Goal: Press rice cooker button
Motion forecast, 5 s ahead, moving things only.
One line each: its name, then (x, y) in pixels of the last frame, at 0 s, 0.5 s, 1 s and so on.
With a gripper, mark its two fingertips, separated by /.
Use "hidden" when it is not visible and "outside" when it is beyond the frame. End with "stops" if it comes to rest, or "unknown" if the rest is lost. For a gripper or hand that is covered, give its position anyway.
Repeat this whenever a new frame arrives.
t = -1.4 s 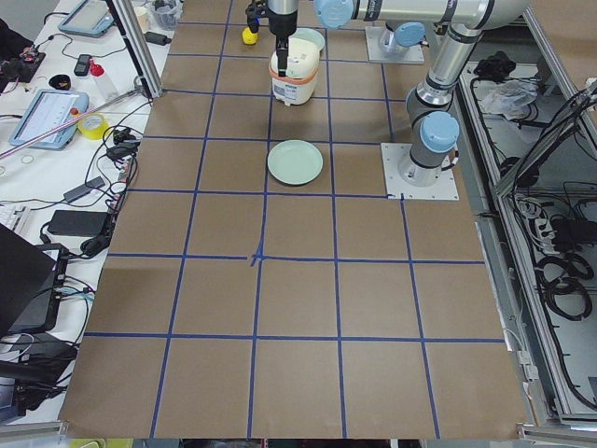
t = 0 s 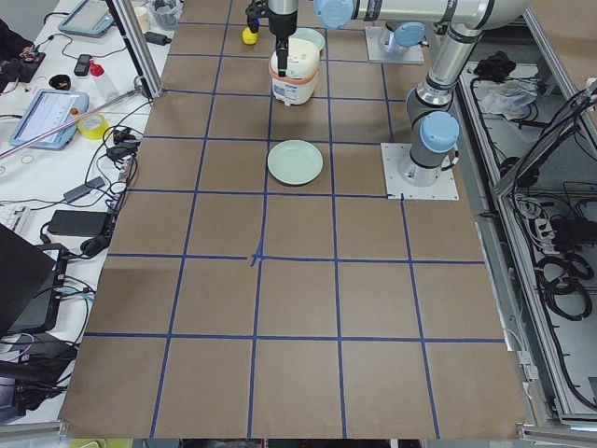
right gripper: (284, 21)/(284, 20) (287, 23)/(287, 21) (291, 25)/(291, 23) (295, 26)/(295, 24) (297, 34)/(297, 32) (298, 42)/(298, 40) (298, 43)/(298, 41) (295, 31)/(295, 29) (291, 26)/(291, 24) (286, 23)/(286, 21) (283, 21)/(283, 19)

